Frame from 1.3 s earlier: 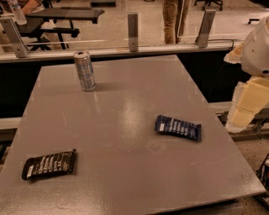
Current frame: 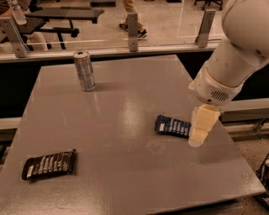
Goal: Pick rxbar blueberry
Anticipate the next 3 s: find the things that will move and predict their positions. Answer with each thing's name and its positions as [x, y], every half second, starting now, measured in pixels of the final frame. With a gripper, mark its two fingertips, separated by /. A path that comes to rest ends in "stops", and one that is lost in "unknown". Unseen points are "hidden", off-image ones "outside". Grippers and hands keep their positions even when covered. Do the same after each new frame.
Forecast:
blue rxbar blueberry bar: [178, 129] [178, 129] [178, 129] [178, 129] [179, 129] [178, 121] [178, 113]
robot gripper: [194, 144]/[190, 87] [189, 149]/[185, 93] [184, 153]/[179, 99] [180, 145]/[177, 113] [179, 137]/[177, 120] [179, 129]/[177, 112] [179, 121]/[176, 104]

